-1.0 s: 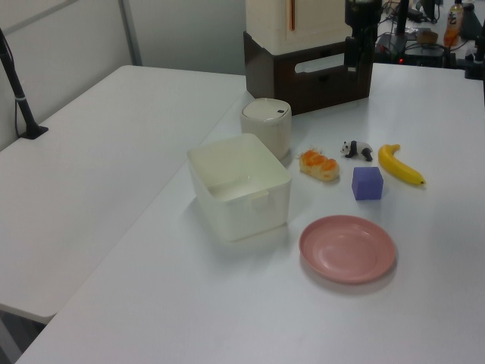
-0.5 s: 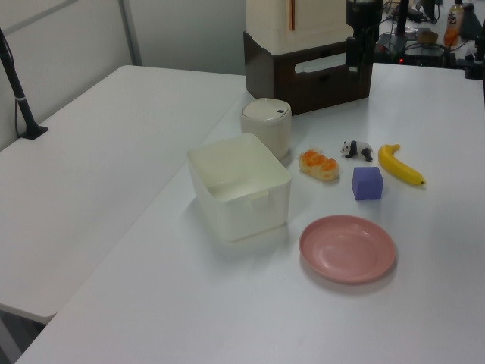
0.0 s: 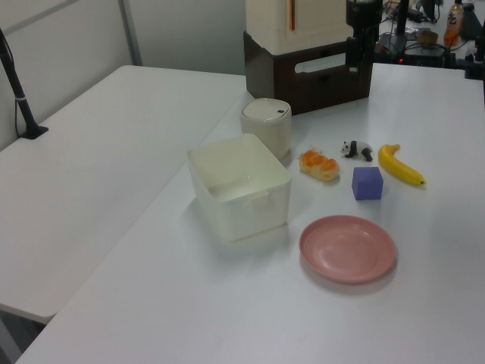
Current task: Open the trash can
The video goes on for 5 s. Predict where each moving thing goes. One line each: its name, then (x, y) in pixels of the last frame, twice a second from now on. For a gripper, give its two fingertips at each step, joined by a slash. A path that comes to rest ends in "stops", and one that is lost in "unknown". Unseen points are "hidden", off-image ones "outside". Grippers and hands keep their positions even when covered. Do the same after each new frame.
gripper: (367, 64)/(355, 80) (366, 64)/(356, 80) (365, 66)/(357, 80) (361, 77)/(361, 78) (355, 76)/(355, 76) (319, 71)/(319, 71) (289, 87)/(288, 87) (273, 105)/(273, 105) (268, 113)/(268, 114) stops

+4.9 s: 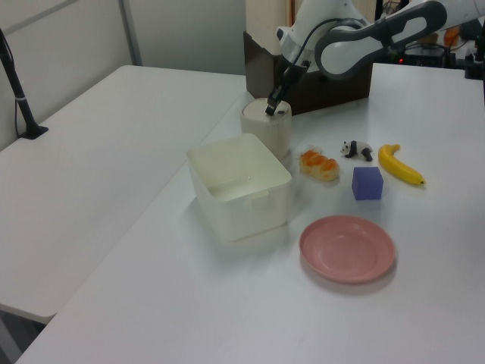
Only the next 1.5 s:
gripper: (269, 113)/(269, 113) (276, 108)/(276, 108) (308, 86)/(307, 86) (340, 71)/(340, 71)

